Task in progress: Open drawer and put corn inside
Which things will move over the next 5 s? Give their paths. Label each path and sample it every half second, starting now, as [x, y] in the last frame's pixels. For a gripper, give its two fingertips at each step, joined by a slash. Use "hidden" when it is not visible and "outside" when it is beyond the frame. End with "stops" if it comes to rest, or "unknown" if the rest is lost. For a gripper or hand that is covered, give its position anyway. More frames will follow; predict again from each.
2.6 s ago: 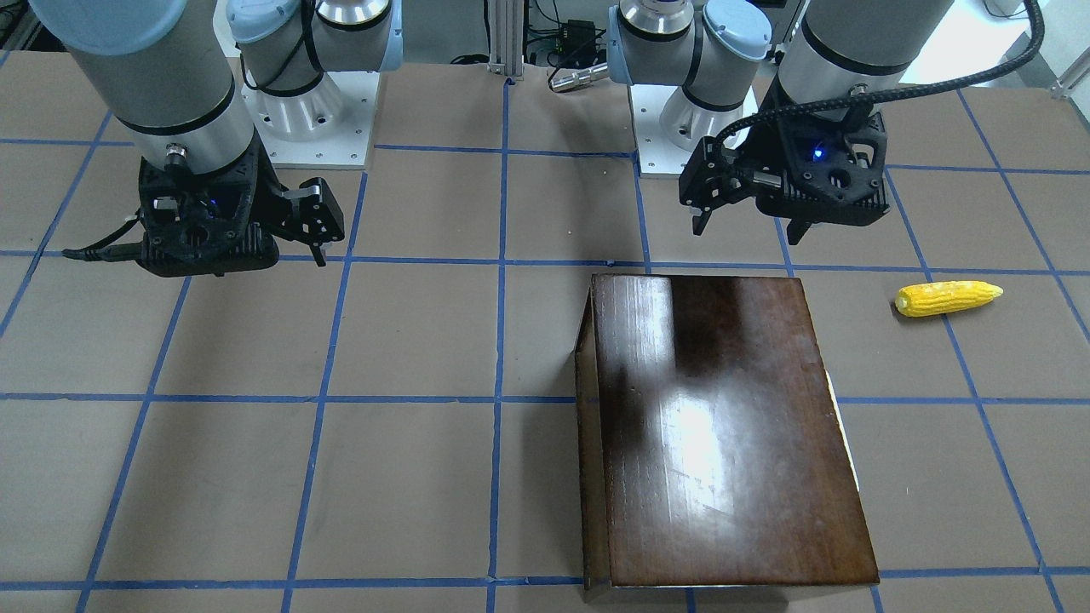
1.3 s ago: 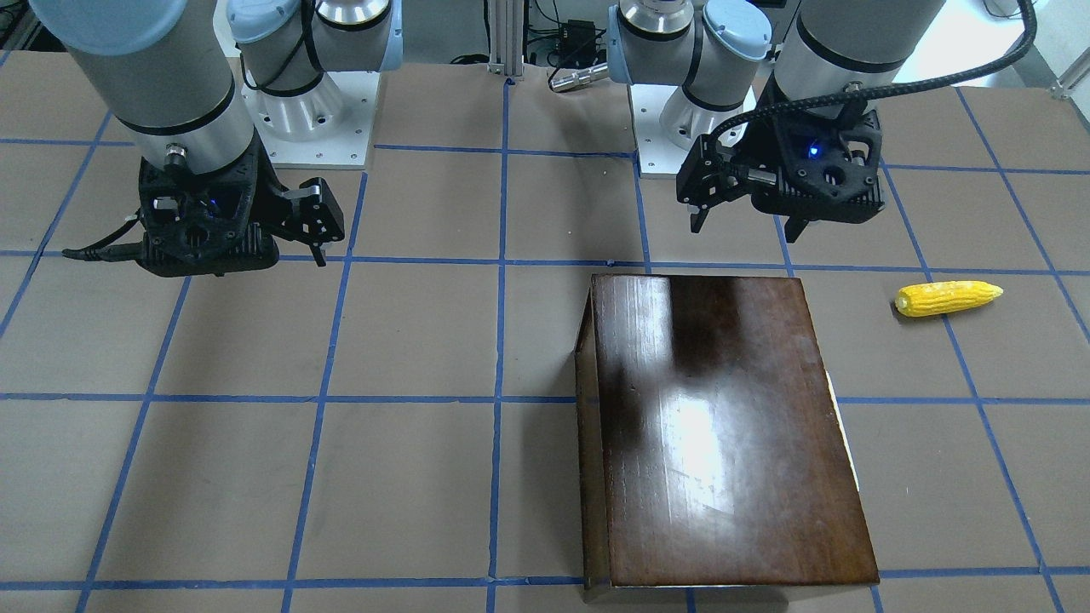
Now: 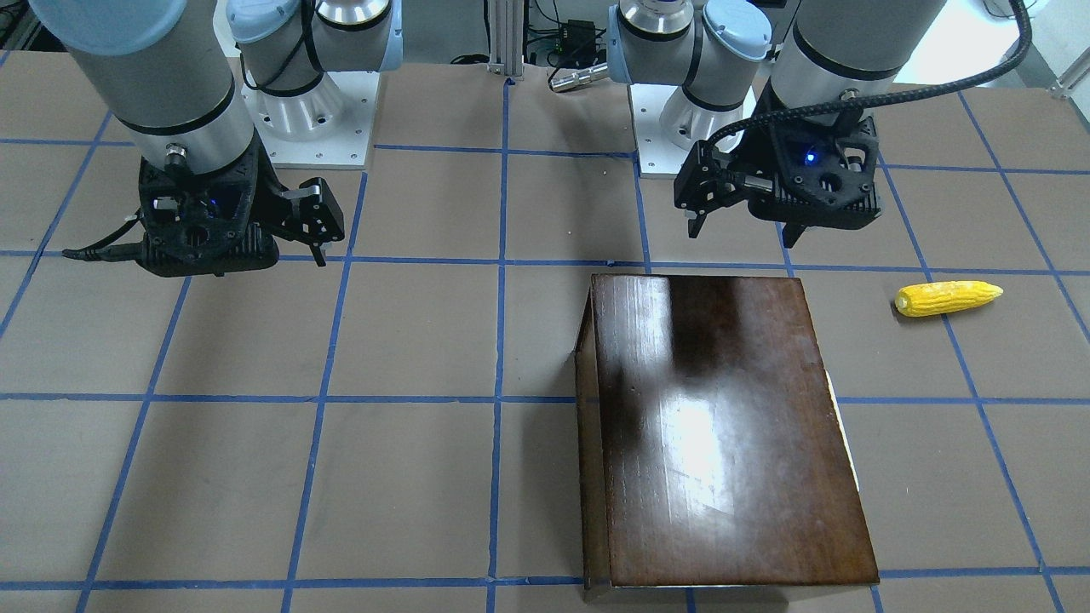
robot's left gripper: [780, 242]/[694, 233] [779, 243]/[694, 234] [780, 243]/[695, 234] [780, 243]/[695, 234] [779, 251]/[694, 243] [779, 258]/[694, 250] [779, 261]/[695, 253] [783, 260]/[699, 252] [770, 257]/[689, 249] [798, 294]/[718, 287] [915, 353]/[836, 343]

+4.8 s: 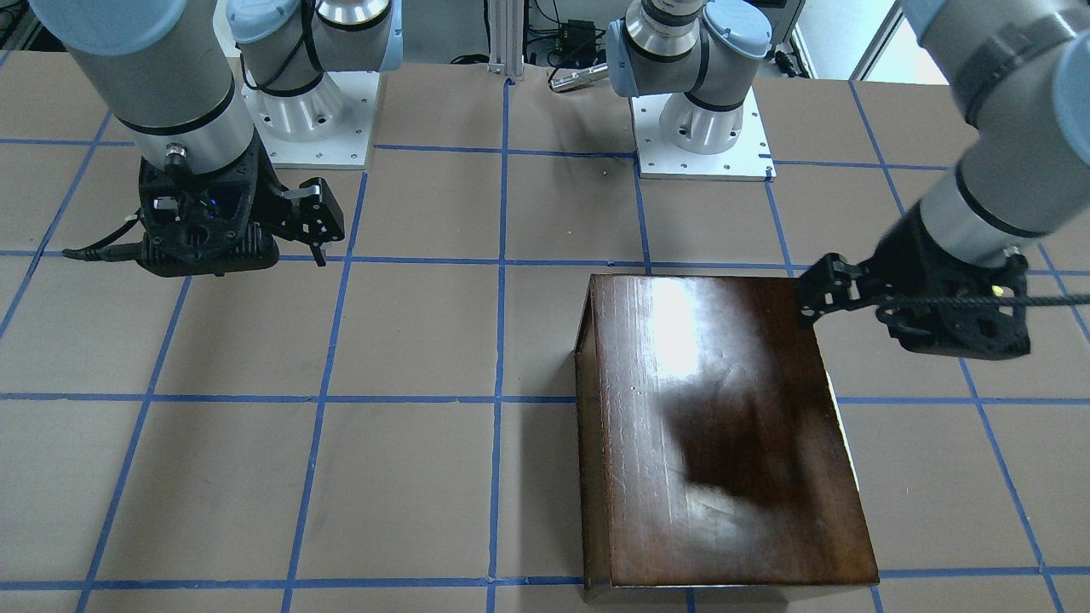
wooden drawer with white handle: [736, 429] [736, 429] [736, 429] [736, 429] [736, 429] [736, 429] [737, 429] [739, 429] [741, 429] [750, 429] [760, 429]
robot's left gripper: [881, 329]/[800, 321] [935, 403]/[866, 393] [921, 434]/[865, 424] [891, 433]/[842, 424] [878, 429]/[830, 420] [872, 429]/[825, 420] [864, 431]/[816, 422] [861, 432]/[814, 423] [866, 433]/[818, 424] [875, 439]/[826, 429] [887, 437]/[837, 429]

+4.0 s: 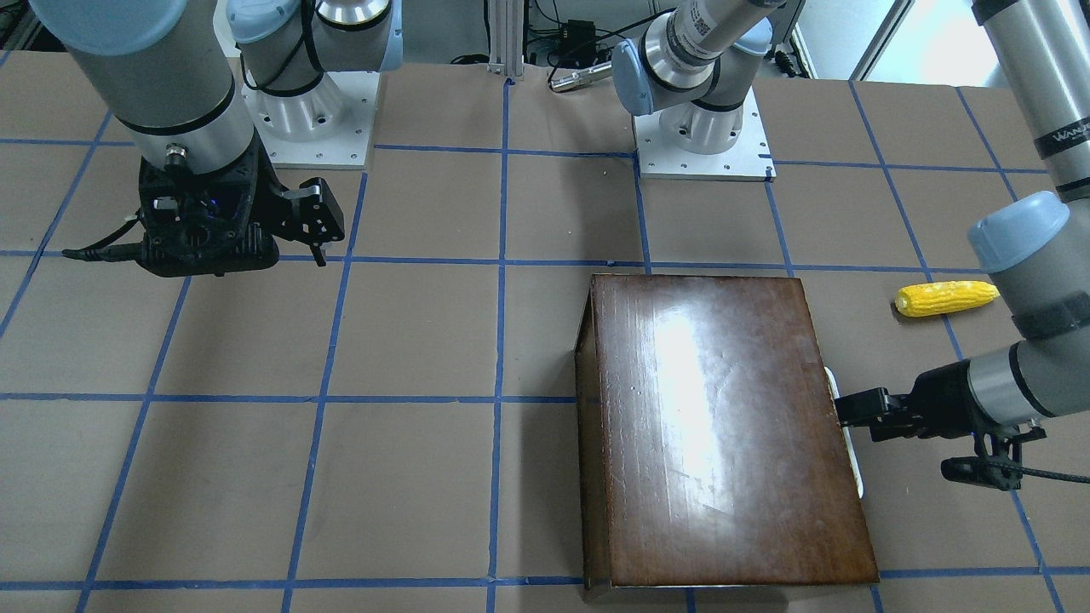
wooden drawer with white handle: [741, 429] [751, 429] [761, 429] [774, 430] [790, 431] [806, 431] [822, 432] stops
robot's left gripper: [866, 434]/[819, 424] [876, 439]/[827, 430] [888, 437]/[838, 428] [909, 434]/[860, 427] [925, 433]/[877, 427] [942, 430]/[895, 426] [954, 428]/[908, 424] [961, 427]/[914, 424] [991, 421]/[939, 419] [1036, 373]/[971, 367] [1015, 320]/[954, 298]

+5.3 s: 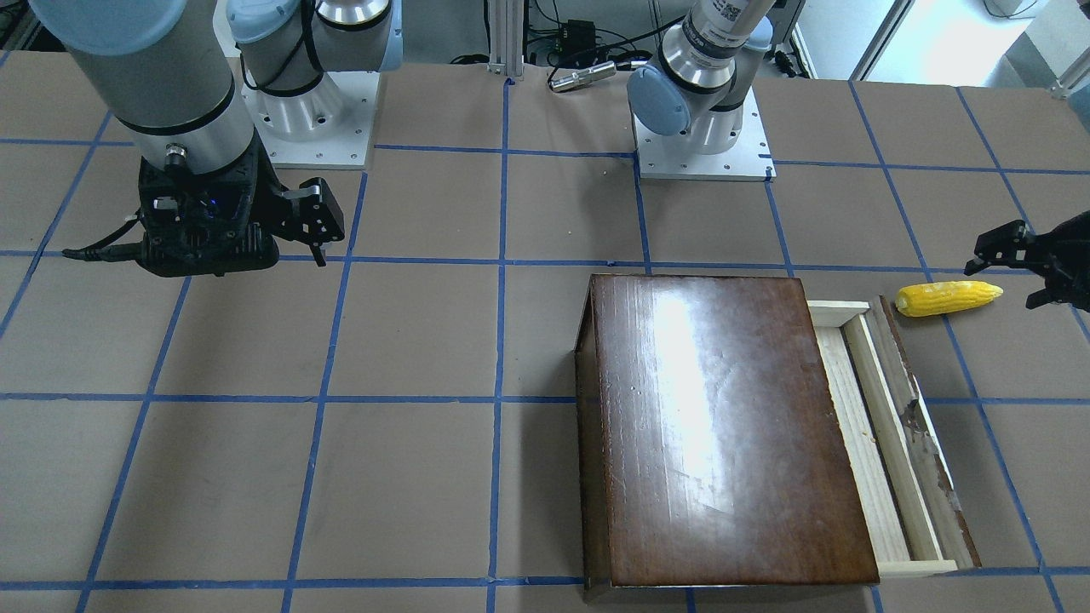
yellow corn cob: [947, 298] [947, 298] [947, 298] [947, 298] [947, 298] [947, 298] [948, 299] [949, 300] [967, 301] [989, 303] [1042, 304]
robot's left gripper: [1022, 303]/[966, 273] [1046, 296]/[992, 258] [1010, 301]/[971, 256] [978, 308]/[948, 261] [962, 317]/[937, 270] [952, 318]/[928, 272] [945, 324]/[923, 282] [935, 318]/[924, 299] [947, 315]/[939, 302] [987, 319]/[977, 306] [1034, 323]/[1020, 308]

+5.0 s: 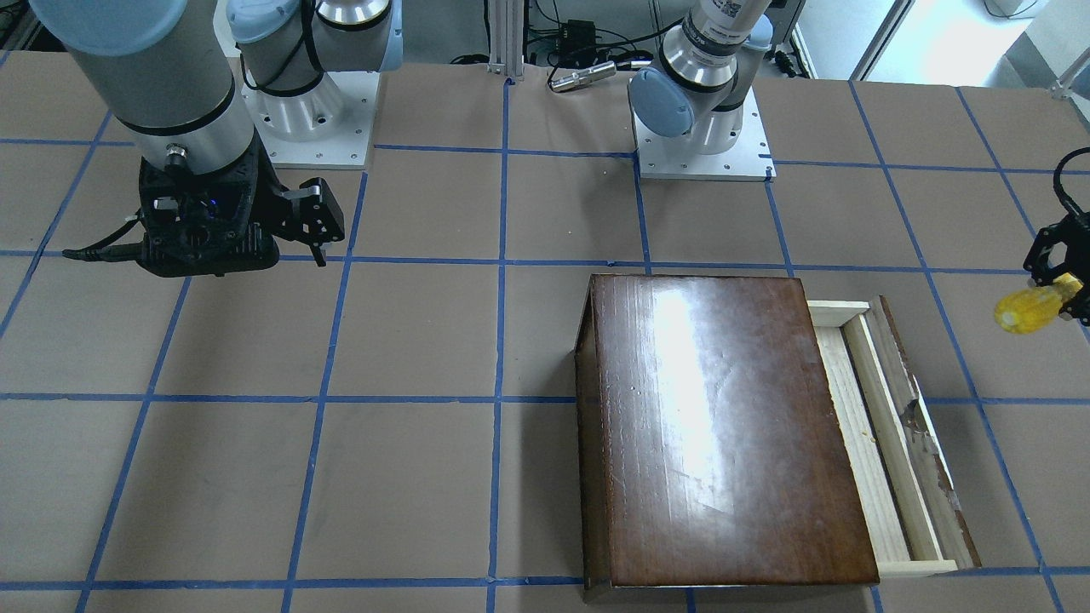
yellow corn cob: [1044, 303] [996, 338] [959, 367] [928, 391] [903, 413] [896, 420] [888, 418] [878, 427] [868, 435] stops
robot's left gripper: [1034, 322]/[1019, 308] [986, 351]/[967, 339] [949, 386]/[928, 381] [912, 420]/[893, 418] [896, 434]/[877, 433] [889, 438]/[871, 439] [891, 435]/[860, 436] [921, 420]/[859, 421] [924, 365]/[855, 364] [865, 288]/[787, 281] [778, 244]/[694, 233]

